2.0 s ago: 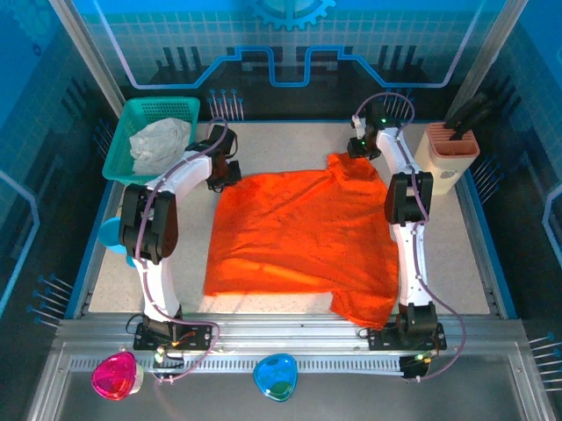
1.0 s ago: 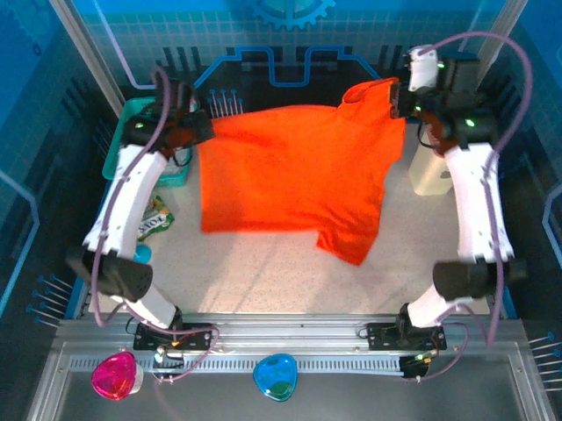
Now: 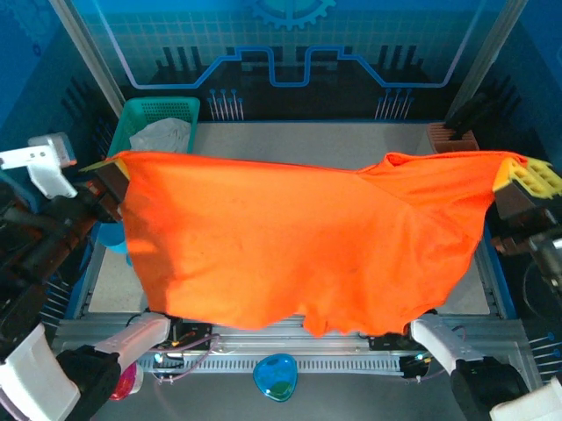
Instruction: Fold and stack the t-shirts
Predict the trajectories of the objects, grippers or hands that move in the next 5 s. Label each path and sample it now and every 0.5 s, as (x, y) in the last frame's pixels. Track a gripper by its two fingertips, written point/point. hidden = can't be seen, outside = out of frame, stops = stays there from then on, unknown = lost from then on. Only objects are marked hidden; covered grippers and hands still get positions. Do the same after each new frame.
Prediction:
orange t-shirt: (313, 236) (310, 218) (308, 199) (306, 189) (304, 202) (304, 207) stops
robot's left gripper: (121, 160)/(123, 160) (187, 147)/(190, 147) (222, 153)/(222, 153) (221, 146)/(222, 146) (218, 160)/(218, 160) (221, 176)/(227, 174) (208, 171)/(227, 164) (220, 155)/(227, 153) (227, 159)/(230, 158) (227, 170)/(230, 169) (233, 165)/(235, 164)
robot's right gripper: (508, 151)/(509, 151) (413, 107)/(414, 107) (364, 112)/(364, 112) (363, 117)/(363, 117) (369, 149)/(369, 149) (365, 173)/(365, 173) (362, 192)/(368, 193) (352, 176)/(360, 177) (340, 182)/(340, 182) (335, 203)/(335, 203) (333, 204)/(334, 204)

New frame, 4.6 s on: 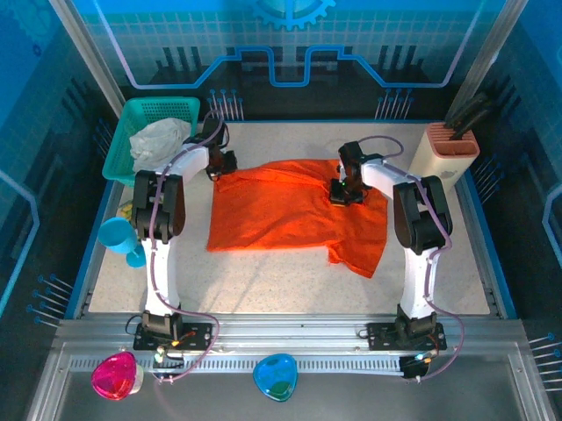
robot's left gripper: (228, 170)/(230, 170) (235, 167)/(236, 167) (225, 171)/(234, 169) (207, 178)/(216, 174) (211, 181)/(218, 178) (214, 177)/(217, 176) (217, 180)/(217, 180) (220, 189)/(230, 190) (224, 167)/(234, 168) (231, 175)/(234, 175) (240, 186)/(243, 186)

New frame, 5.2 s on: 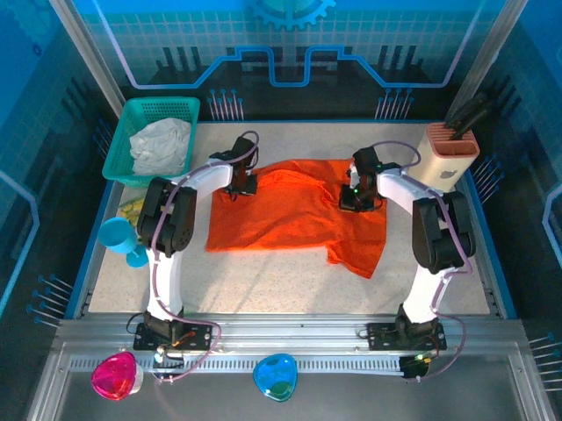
robot's left gripper: (243, 190)/(246, 190) (244, 204)/(245, 204) (229, 180)/(234, 181) (222, 192)/(225, 192) (225, 210)/(227, 210) (224, 212)/(226, 212) (204, 193)/(223, 191) (186, 266)/(204, 259) (198, 263)/(212, 252) (204, 259)/(206, 258) (205, 258)/(205, 258)
robot's right gripper: (342, 209)/(342, 209) (350, 208)/(350, 208) (355, 211)/(355, 211) (356, 212)/(356, 212) (356, 212)/(356, 212) (357, 212)/(357, 212) (365, 213)/(369, 214) (367, 209)/(372, 211) (366, 212)/(372, 214) (365, 205)/(375, 207) (343, 213)/(357, 199)

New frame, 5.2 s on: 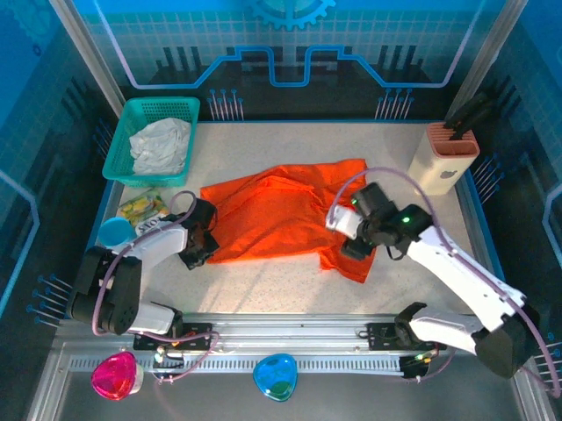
orange t-shirt: (295, 217) (296, 216) (298, 217) (297, 218) (296, 214) (295, 209) (294, 204) (293, 202) (293, 202) (293, 202) (298, 204)
robot's left gripper: (205, 257)/(205, 257) (214, 242)/(214, 241) (211, 237)/(211, 237) (208, 240)/(209, 240) (205, 233)/(205, 233) (204, 216)/(204, 216) (206, 208)/(206, 208) (198, 214)/(208, 210) (198, 177)/(213, 171) (219, 191)/(223, 190) (226, 213)/(230, 212)
robot's right gripper: (345, 247)/(353, 227) (363, 299)/(361, 278) (364, 289)/(363, 274) (364, 278)/(364, 278) (370, 223)/(370, 223) (371, 200)/(371, 200) (364, 191)/(364, 191) (361, 192)/(365, 184) (370, 176)/(377, 175) (357, 222)/(357, 222) (356, 196)/(356, 196)

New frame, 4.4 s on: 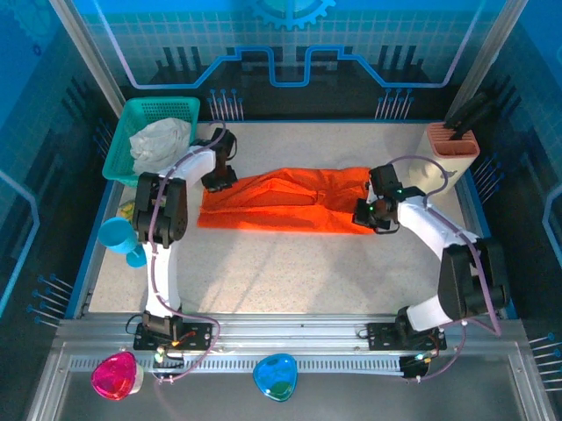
orange t-shirt: (292, 202) (297, 204) (302, 206) (304, 208) (304, 209) (304, 209) (306, 201) stops
robot's left gripper: (219, 189)/(223, 188) (224, 206)/(228, 206) (249, 247)/(255, 246) (277, 241)/(289, 238) (251, 253)/(267, 250) (249, 274)/(266, 273) (258, 266)/(269, 267) (268, 259)/(280, 264) (262, 257)/(274, 266) (260, 258)/(270, 267) (265, 256)/(269, 260)
robot's right gripper: (358, 221)/(358, 221) (356, 204)/(356, 204) (350, 163)/(350, 163) (343, 159)/(345, 159) (328, 204)/(335, 207) (322, 215)/(328, 218) (320, 207)/(326, 210) (335, 200)/(340, 203) stops

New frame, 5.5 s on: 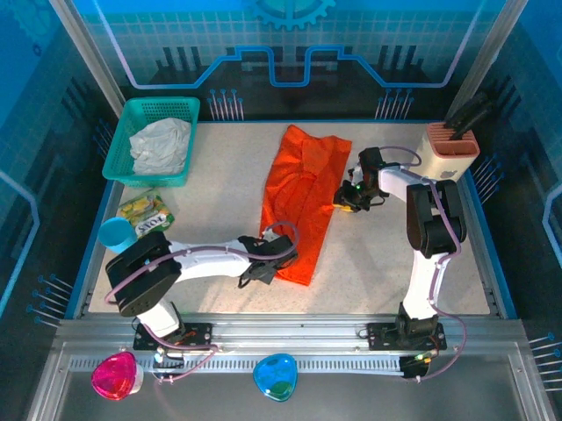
robot's left gripper: (258, 264)/(258, 265) (261, 268)/(262, 268) (249, 273)/(249, 273) (224, 277)/(241, 275) (219, 270)/(249, 269) (245, 270)/(265, 270) (263, 278)/(267, 277) (260, 286)/(272, 280) (257, 235)/(284, 235) (259, 220)/(266, 239) (258, 271)/(248, 291)
robot's right gripper: (334, 205)/(340, 208) (310, 209)/(310, 210) (308, 224)/(309, 224) (308, 223)/(308, 223) (311, 223)/(314, 224) (309, 190)/(313, 192) (313, 177)/(316, 179) (317, 171)/(320, 173) (321, 161)/(329, 164) (326, 248)/(334, 225) (326, 293)/(323, 270)

